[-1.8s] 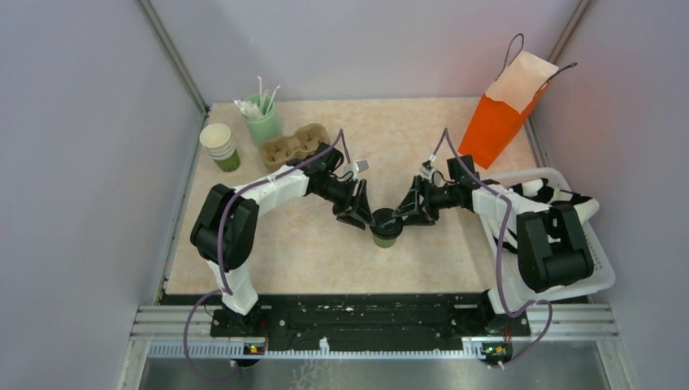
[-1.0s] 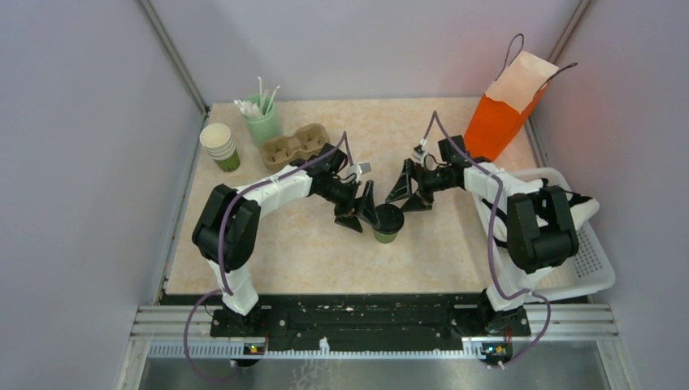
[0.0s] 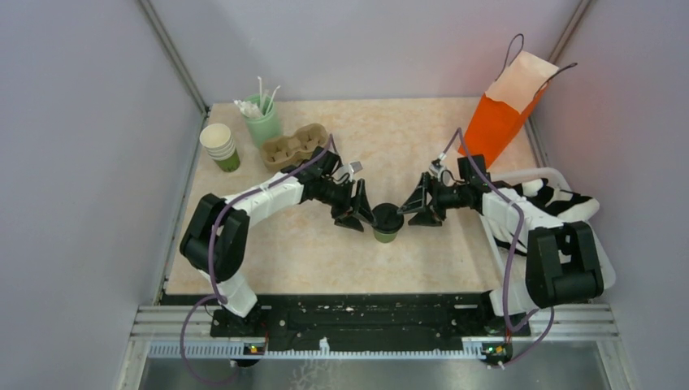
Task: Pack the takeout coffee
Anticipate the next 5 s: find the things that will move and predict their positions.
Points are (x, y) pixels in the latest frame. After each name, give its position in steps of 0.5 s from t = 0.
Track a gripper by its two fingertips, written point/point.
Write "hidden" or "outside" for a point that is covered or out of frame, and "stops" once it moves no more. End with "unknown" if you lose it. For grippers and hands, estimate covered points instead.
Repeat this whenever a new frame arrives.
robot's left gripper: (364, 229)/(377, 223) (367, 228)/(375, 224) (368, 227)/(374, 224) (367, 229)/(373, 225) (366, 229)/(372, 226) (355, 224)/(371, 220) (369, 211)/(378, 209) (364, 221)/(375, 217) (366, 222)/(374, 219) stops
robot's right gripper: (397, 212)/(407, 222) (395, 211)/(403, 220) (395, 213)/(402, 220) (393, 214)/(400, 220) (394, 214)/(399, 221) (393, 205)/(401, 213) (386, 207)/(391, 211) (395, 196)/(406, 206) (391, 231)/(399, 237) stops

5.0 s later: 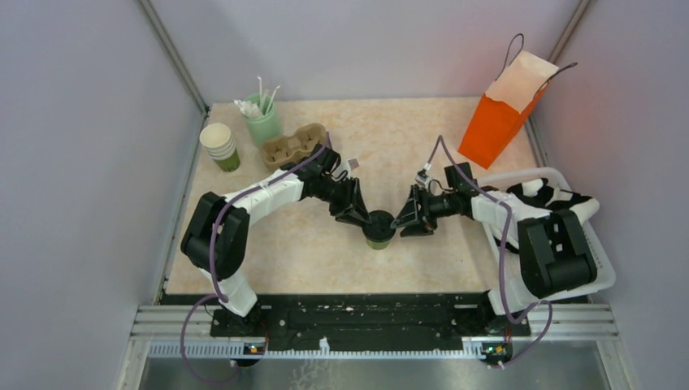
robot's left gripper: (364, 225)/(371, 222) (364, 225)/(371, 222) (364, 225)/(371, 222) (364, 224)/(371, 222) (365, 224)/(372, 221) (364, 224)/(372, 221) (348, 217)/(365, 211) (349, 228)/(359, 223) (353, 233)/(363, 228) stops

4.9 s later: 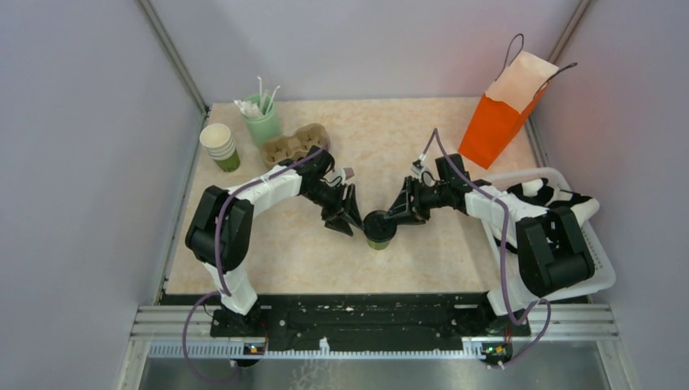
green coffee cup with black lid: (379, 229) (381, 228) (383, 227) (385, 229) (385, 229) (385, 229) (386, 229) (401, 214) (432, 197) (441, 195) (444, 194)
robot's left gripper: (353, 234)/(364, 229) (354, 235)/(366, 231) (353, 227)/(368, 224) (343, 221)/(363, 218) (328, 201)/(354, 198) (313, 198)/(341, 194) (313, 198)/(340, 194) (314, 199)/(341, 195) (311, 194)/(338, 191) (311, 182)/(338, 178) (304, 171)/(330, 166)
robot's right gripper: (384, 217)/(392, 222) (384, 217)/(393, 222) (386, 216)/(399, 222) (391, 211)/(414, 216) (375, 219)/(403, 207) (374, 233)/(400, 215) (377, 230)/(400, 216) (391, 212)/(415, 204) (432, 187)/(459, 188) (434, 192)/(467, 190) (429, 176)/(463, 175)

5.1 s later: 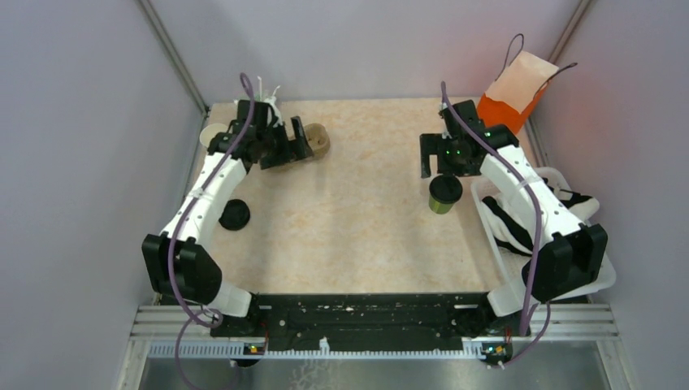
stack of green paper cups: (221, 148) (221, 148) (222, 147) (225, 146) (221, 149) (222, 152) (225, 153) (230, 152) (234, 151) stops
robot's left gripper: (285, 161)/(311, 154) (215, 142)/(236, 129) (206, 147)/(217, 138) (208, 147)/(212, 144) (207, 144)/(207, 144) (207, 144)/(207, 144) (203, 145)/(203, 145) (205, 144)/(205, 144) (213, 148)/(213, 148) stops
robot's right gripper: (424, 176)/(457, 174) (406, 185)/(437, 180) (402, 195)/(432, 188) (402, 195)/(431, 188) (401, 196)/(430, 188) (401, 196)/(430, 188) (401, 196)/(430, 188) stops

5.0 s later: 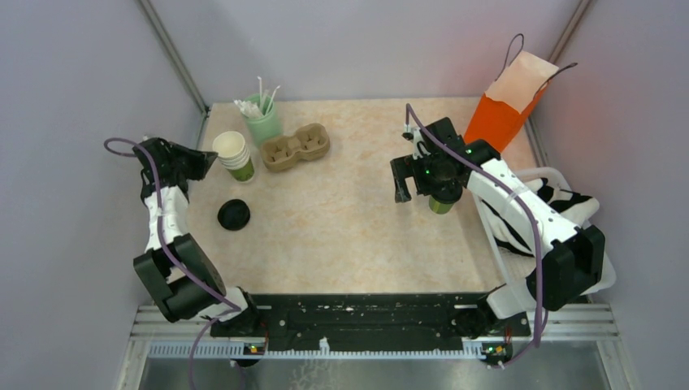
stack of green paper cups: (234, 156) (234, 158) (236, 166) (240, 172) (244, 178) (244, 179) (244, 180) (244, 181) stops
robot's left gripper: (215, 153)/(215, 153) (219, 150)/(219, 150) (225, 154)/(225, 154) (221, 146)/(224, 136) (243, 151)/(268, 140) (241, 157)/(257, 152) (245, 161)/(257, 159) (245, 164)/(260, 162) (245, 171)/(261, 172) (243, 170)/(263, 172) (237, 161)/(259, 161)

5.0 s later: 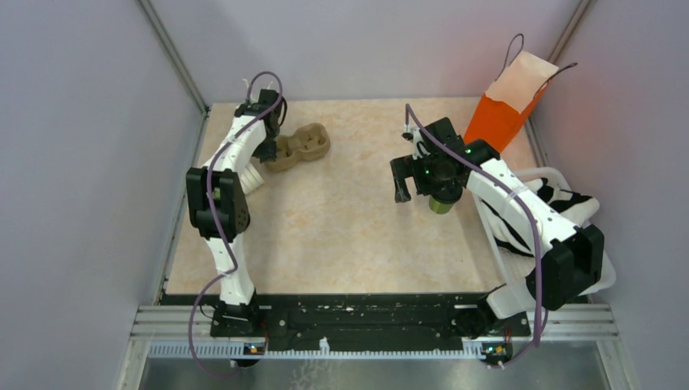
stack of green paper cups: (239, 183) (238, 184) (236, 185) (237, 184) (248, 174) (248, 168) (239, 170) stops
robot's left gripper: (237, 161)/(259, 161) (239, 170)/(256, 172) (244, 171)/(248, 172) (243, 171)/(246, 171) (246, 158)/(248, 158) (228, 165)/(228, 165) (222, 171)/(226, 168) (220, 168)/(222, 166) (221, 171)/(221, 171) (217, 159)/(217, 159) (223, 167)/(224, 166)

